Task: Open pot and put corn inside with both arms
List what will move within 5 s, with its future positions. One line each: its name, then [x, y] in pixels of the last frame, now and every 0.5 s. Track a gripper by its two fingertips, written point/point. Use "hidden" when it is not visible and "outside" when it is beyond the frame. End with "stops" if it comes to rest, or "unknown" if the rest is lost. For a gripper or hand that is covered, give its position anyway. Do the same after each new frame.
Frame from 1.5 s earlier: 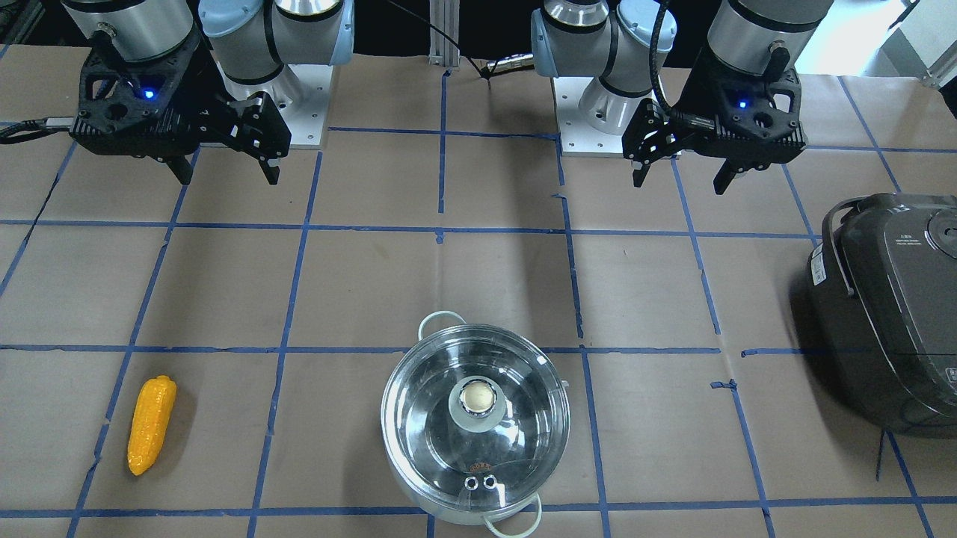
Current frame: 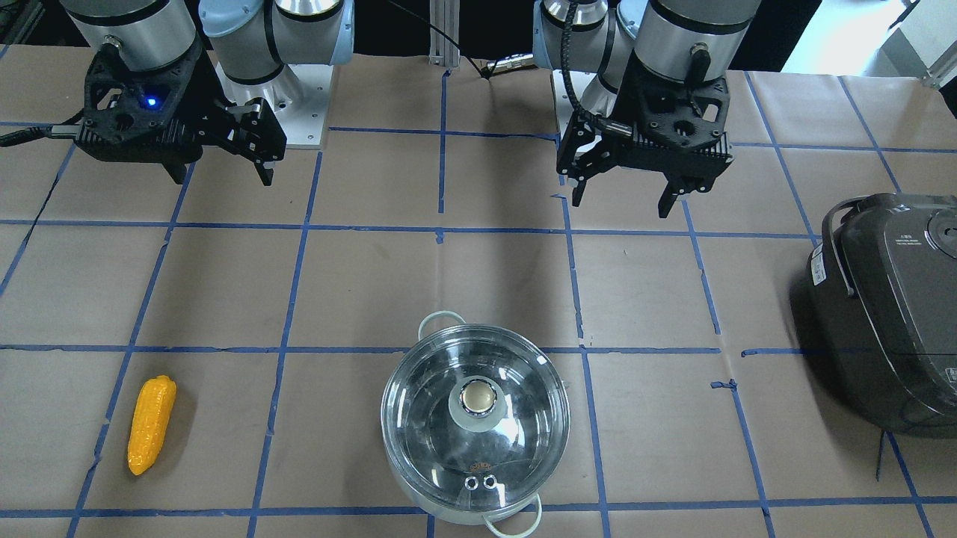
yellow corn cob: [151, 423] [151, 423] [151, 423] [151, 423] [151, 423] [151, 427] [151, 444] [151, 461] [368, 447] [439, 440] [472, 437]
glass pot lid: [476, 418] [476, 418] [476, 418] [476, 418] [473, 420] [481, 413] [530, 374] [580, 335] [695, 333] [709, 373] [700, 416]
robot's left gripper: [653, 217]/[574, 206] [587, 309]/[507, 299] [557, 385]/[482, 376] [522, 404]/[451, 399] [504, 398]/[434, 394] [486, 400]/[448, 397] [497, 371]/[457, 368] [593, 308]/[549, 305] [725, 304]/[681, 300] [733, 373]/[695, 368] [725, 408]/[693, 404]
robot's right gripper: [269, 182]/[189, 180] [254, 191]/[174, 188] [191, 286]/[106, 279] [160, 387]/[84, 383] [170, 418]/[108, 416] [179, 418]/[128, 416] [153, 433]/[125, 432] [175, 453]/[139, 454] [392, 435]/[358, 431] [488, 429]/[457, 426] [490, 422]/[461, 422]

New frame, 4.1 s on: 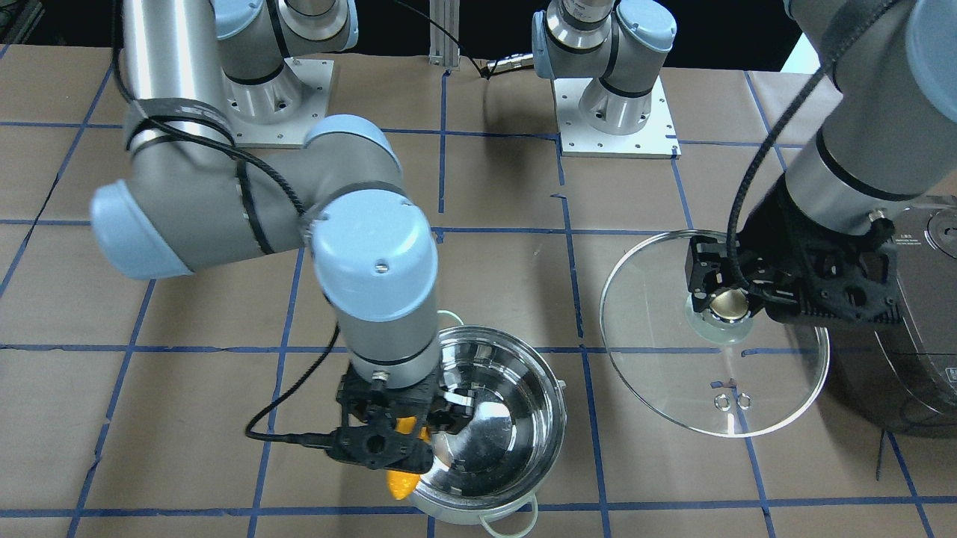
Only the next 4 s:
yellow corn cob: [407, 444] [446, 439] [471, 437] stops
glass pot lid: [715, 333] [708, 381] [698, 418] [681, 430] [675, 440] stops
robot's left gripper: [735, 311]/[692, 307] [731, 381]/[694, 376] [721, 413]/[689, 409] [702, 423]/[672, 417] [710, 427]/[670, 420] [759, 355]/[695, 344] [753, 239]/[680, 229] [732, 235]/[658, 224] [736, 236]/[661, 225]
robot's right gripper: [423, 434]/[389, 430] [492, 428]/[462, 426] [488, 420]/[459, 420] [497, 412]/[444, 411] [478, 355]/[405, 357] [353, 237]/[275, 236] [308, 185]/[233, 183] [289, 176]/[211, 176] [285, 180]/[206, 180]

